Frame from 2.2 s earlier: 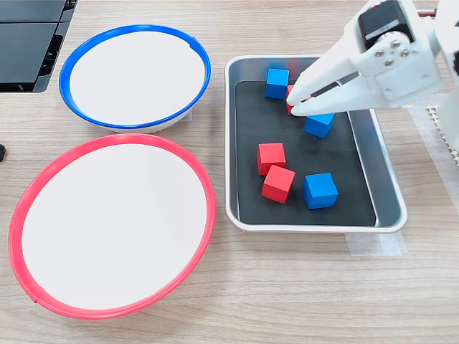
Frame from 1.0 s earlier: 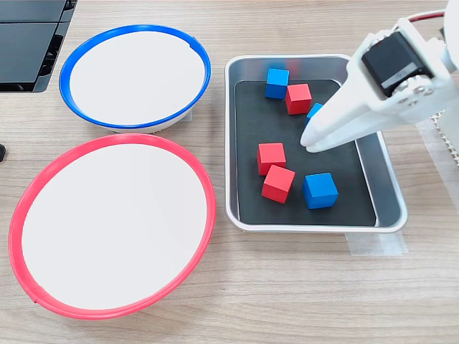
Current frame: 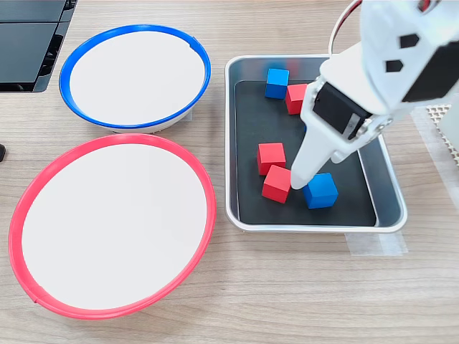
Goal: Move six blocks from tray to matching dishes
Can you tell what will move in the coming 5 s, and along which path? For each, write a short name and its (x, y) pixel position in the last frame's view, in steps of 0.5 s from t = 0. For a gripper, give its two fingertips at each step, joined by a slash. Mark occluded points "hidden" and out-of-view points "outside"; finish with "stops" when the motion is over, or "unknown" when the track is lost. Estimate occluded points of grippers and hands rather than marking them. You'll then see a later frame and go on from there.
blue block: (320, 191) (310, 162) (216, 109) (139, 88) (125, 88) (125, 88) hidden hidden (125, 88) (125, 88) hidden
red block: (271, 158) (271, 158) (271, 158) (271, 158) (270, 159) (277, 156) (204, 191) (72, 253) (118, 226) stops
red block: (278, 184) (278, 184) (278, 184) (278, 184) (278, 184) (278, 184) (280, 186) (283, 190) (283, 190) (284, 189) (221, 197)
gripper: (332, 164)/(308, 179) (339, 179)/(335, 182) (183, 85)/(181, 85) (203, 77)/(200, 77) (286, 131)/(259, 137) (283, 156)/(257, 163) (235, 147)/(233, 147) (179, 187)/(162, 191) (310, 153)/(291, 168) (302, 169)/(286, 191) (301, 148)/(300, 149)

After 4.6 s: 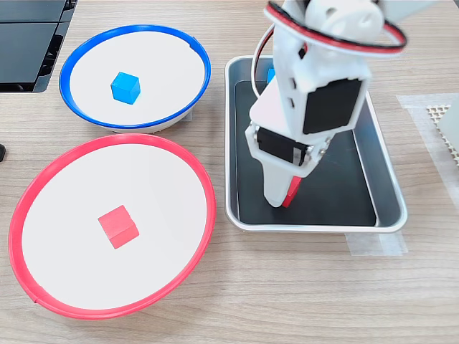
blue block: hidden hidden (320, 120) (320, 120) (309, 115) (253, 86) (197, 57) (151, 78) (136, 100) stops
red block: (118, 226) (118, 226) (111, 230) (100, 238) stops
red block: (285, 188) (205, 199) (140, 215) (138, 232) stops
red block: hidden hidden (298, 99) (298, 99) (298, 99) (298, 99) (298, 99) (298, 99) (298, 99) (298, 99) (265, 83)
gripper: (301, 171)/(287, 191) (266, 140)/(265, 141) (171, 177)/(136, 191) (318, 89)/(317, 89) (342, 104)/(328, 118) (326, 117)/(315, 131) (244, 56)/(242, 56) (166, 78)/(143, 75) (293, 65)/(293, 65) (313, 97)/(290, 100) (285, 86)/(283, 86)

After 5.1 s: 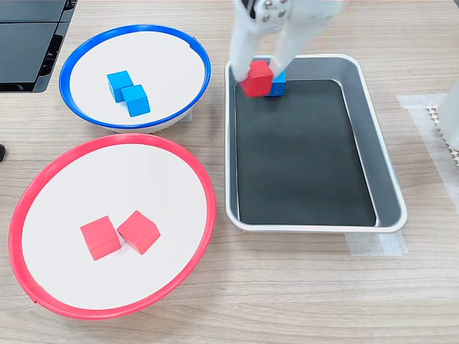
blue block: (136, 100) (136, 100) (136, 100) (136, 100) (136, 100) (136, 100) (132, 102) (129, 104) stops
blue block: (274, 81) (274, 81) (274, 81) (269, 76) (257, 65) (246, 53) (214, 61) (177, 73) (147, 82) stops
red block: (138, 232) (132, 240) (128, 244) stops
red block: (257, 79) (183, 162) (139, 211) stops
gripper: (261, 84)/(260, 84) (183, 177)/(150, 179) (275, 55)/(275, 55) (300, 62)/(275, 63) (292, 86)/(270, 88) (274, 67)/(273, 67) (181, 66)/(171, 62) (174, 29)/(172, 28) (291, 99)/(291, 99) (289, 112)/(289, 112) (289, 112)/(289, 112)

